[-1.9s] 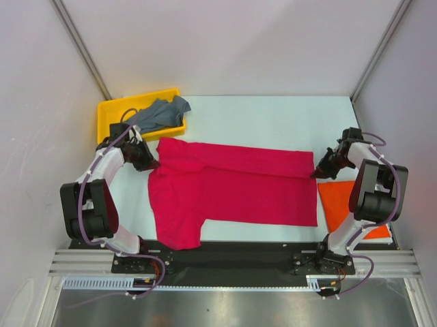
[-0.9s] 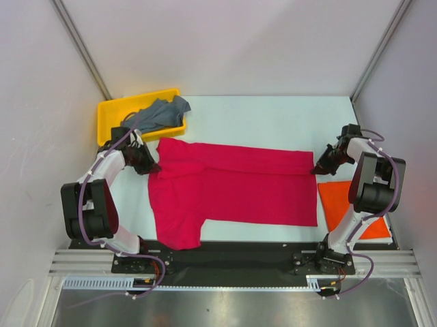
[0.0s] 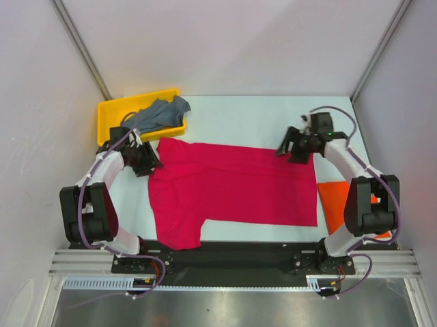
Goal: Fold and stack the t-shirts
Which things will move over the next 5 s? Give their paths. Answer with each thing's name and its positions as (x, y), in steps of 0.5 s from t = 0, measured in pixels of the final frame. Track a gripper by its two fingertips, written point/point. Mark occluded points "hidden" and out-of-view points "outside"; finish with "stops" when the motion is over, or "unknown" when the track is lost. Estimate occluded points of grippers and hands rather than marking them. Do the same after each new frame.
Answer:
robot's left gripper: (153, 172)/(163, 167) (158, 176)/(159, 175) (165, 157)/(165, 157) (150, 169)/(164, 161) (151, 176)/(164, 169) (155, 175)/(164, 171) (163, 169)/(163, 169) (163, 165)/(163, 165) (163, 161)/(163, 161) (162, 157)/(162, 157) (161, 150)/(161, 150)
robot's right gripper: (275, 155)/(287, 161) (211, 166)/(217, 170) (191, 177)/(197, 180) (199, 173)/(207, 178) (232, 163)/(241, 168) (277, 160)/(285, 167) (305, 170)/(308, 173) (309, 175)/(310, 177) (308, 176)/(310, 179) (307, 176)/(309, 179) (311, 165)/(311, 165)

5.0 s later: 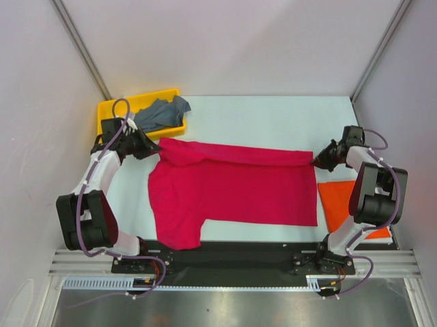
robot's left gripper: (161, 149)/(161, 149) (161, 133)/(161, 133) (161, 134)/(161, 134) (162, 146)/(162, 146) (162, 157)/(162, 157) (162, 160)/(162, 160) (160, 161)/(160, 161) (161, 160)/(161, 160) (161, 147)/(161, 147) (164, 145)/(164, 145) (164, 137)/(164, 137)
robot's right gripper: (311, 163)/(311, 163) (311, 124)/(311, 124) (309, 128)/(309, 128) (313, 141)/(313, 141) (309, 156)/(309, 156) (309, 163)/(309, 163) (311, 163)/(311, 163) (257, 152)/(267, 156) (197, 173)/(205, 177) (187, 168)/(190, 169) (183, 163)/(187, 165)

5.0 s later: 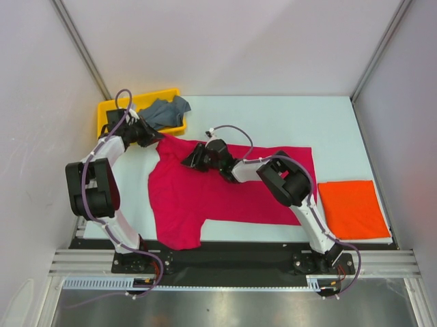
robot's left gripper: (164, 137)/(164, 137) (164, 137)/(164, 137) (167, 140)/(167, 140) (164, 148)/(164, 148) (164, 158)/(164, 158) (162, 169)/(162, 169) (147, 173)/(156, 165) (152, 159)/(162, 151) (152, 145)/(162, 139) (138, 135)/(148, 129) (141, 150)/(154, 143)
robot's right gripper: (183, 162)/(187, 164) (183, 159)/(188, 161) (184, 159)/(185, 160) (186, 167)/(186, 167) (196, 171)/(196, 171) (197, 177)/(197, 177) (202, 182)/(207, 184) (266, 148)/(274, 152) (285, 149)/(293, 155) (287, 148)/(295, 154) (297, 147)/(309, 155)

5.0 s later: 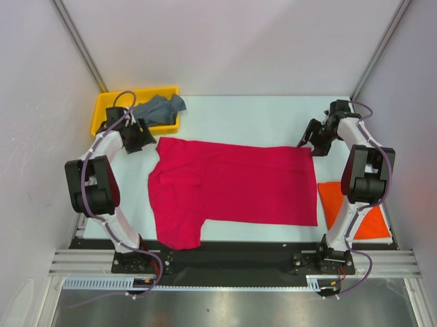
red t-shirt: (225, 187) (225, 187) (225, 187) (225, 187) (224, 187) (224, 183) (223, 180) stops
robot's left gripper: (143, 149)/(155, 142) (155, 150)/(168, 143) (158, 148)/(169, 142) (161, 147)/(167, 144) (165, 146)/(165, 146) (159, 143)/(159, 143) (141, 150)/(153, 141) (168, 160)/(179, 157) (196, 168)/(207, 169) (196, 172)/(203, 174) (198, 177)/(202, 178)
robot's right gripper: (298, 147)/(310, 155) (301, 155)/(313, 161) (302, 154)/(313, 159) (303, 150)/(312, 153) (306, 149)/(306, 149) (300, 138)/(300, 138) (304, 132)/(316, 136) (289, 145)/(294, 149) (297, 146)/(302, 150) stops

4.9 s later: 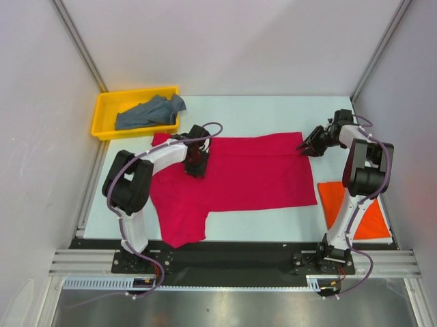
robot's left gripper: (198, 177)/(203, 178) (199, 178)/(199, 178) (198, 175)/(198, 175) (197, 176)/(197, 176) (195, 182)/(195, 182) (195, 181)/(195, 181) (194, 181)/(194, 181) (170, 170)/(184, 168) (154, 219)/(165, 209) (156, 232)/(163, 224) (163, 221)/(163, 221)
robot's right gripper: (298, 149)/(301, 153) (299, 149)/(303, 154) (300, 151)/(303, 156) (301, 152)/(305, 156) (303, 154)/(303, 154) (307, 151)/(307, 151) (310, 148)/(310, 148) (296, 157)/(307, 163) (261, 190)/(273, 192) (271, 184)/(281, 189) (289, 182)/(299, 191)

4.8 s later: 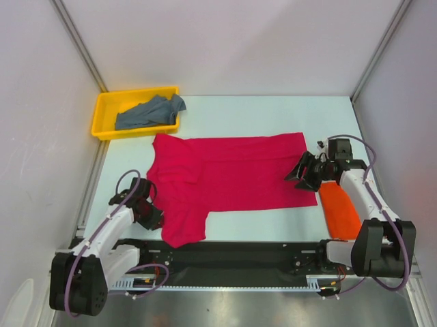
red t-shirt: (223, 178) (223, 178) (223, 178) (223, 178) (224, 176) (225, 170) (226, 161) stops
robot's left gripper: (161, 226)/(162, 224) (159, 217)/(159, 217) (157, 207)/(157, 207) (158, 203)/(158, 203) (158, 203)/(158, 203) (157, 183)/(157, 183) (162, 157)/(162, 157) (163, 153)/(163, 153) stops
robot's right gripper: (285, 179)/(295, 186) (298, 190)/(305, 197) (312, 197)/(318, 205) (313, 200)/(314, 202) (312, 203)/(312, 203) (312, 188)/(312, 188) (307, 165)/(307, 165) (306, 164)/(306, 164) stops

